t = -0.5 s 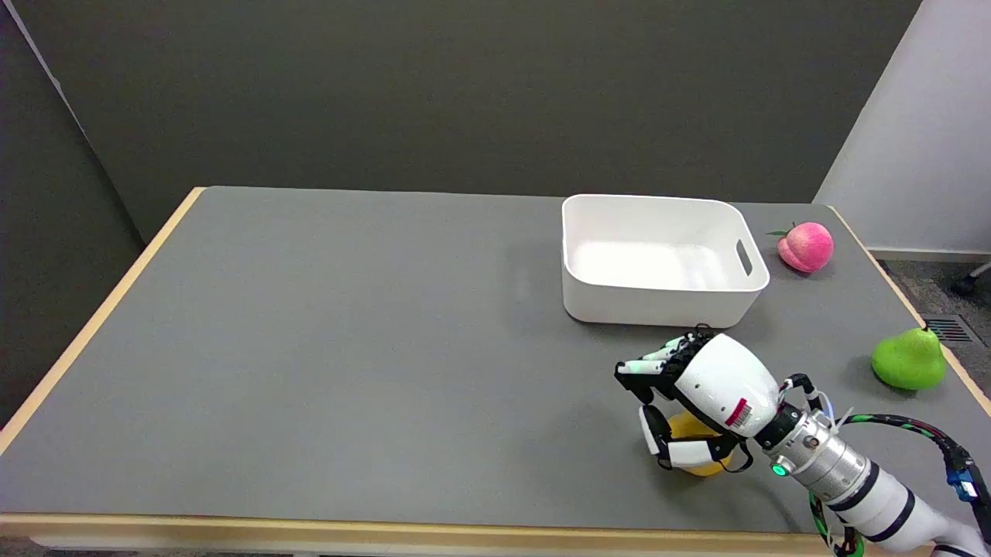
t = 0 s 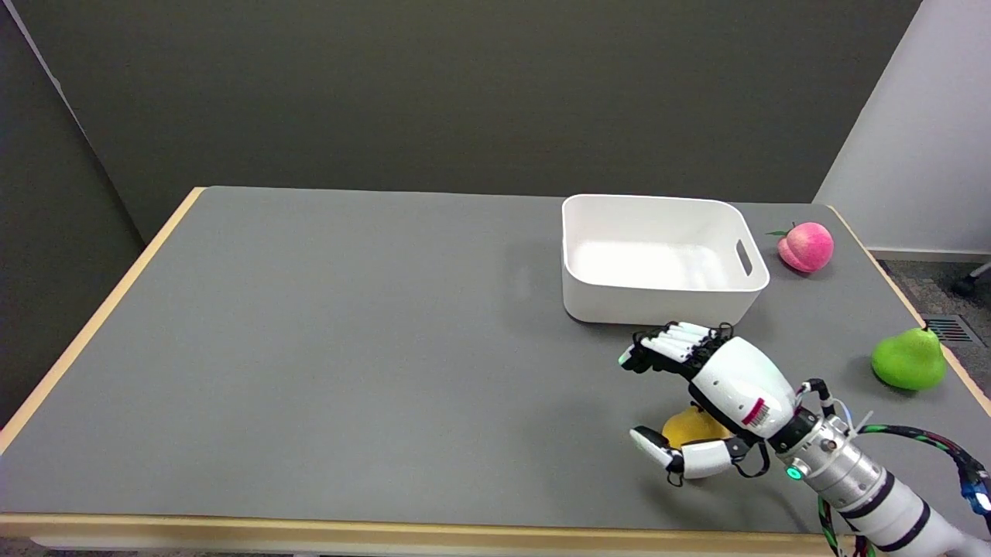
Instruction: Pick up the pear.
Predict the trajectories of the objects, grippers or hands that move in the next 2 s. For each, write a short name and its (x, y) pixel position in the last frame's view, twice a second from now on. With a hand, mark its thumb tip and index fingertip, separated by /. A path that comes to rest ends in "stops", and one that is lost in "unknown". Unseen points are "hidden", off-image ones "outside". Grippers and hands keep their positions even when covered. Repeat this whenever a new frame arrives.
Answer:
white robot hand: (632, 432)/(621, 364) (657, 441)/(649, 371) (669, 449)/(663, 384) (677, 453)/(667, 396) (663, 473)/(672, 412)

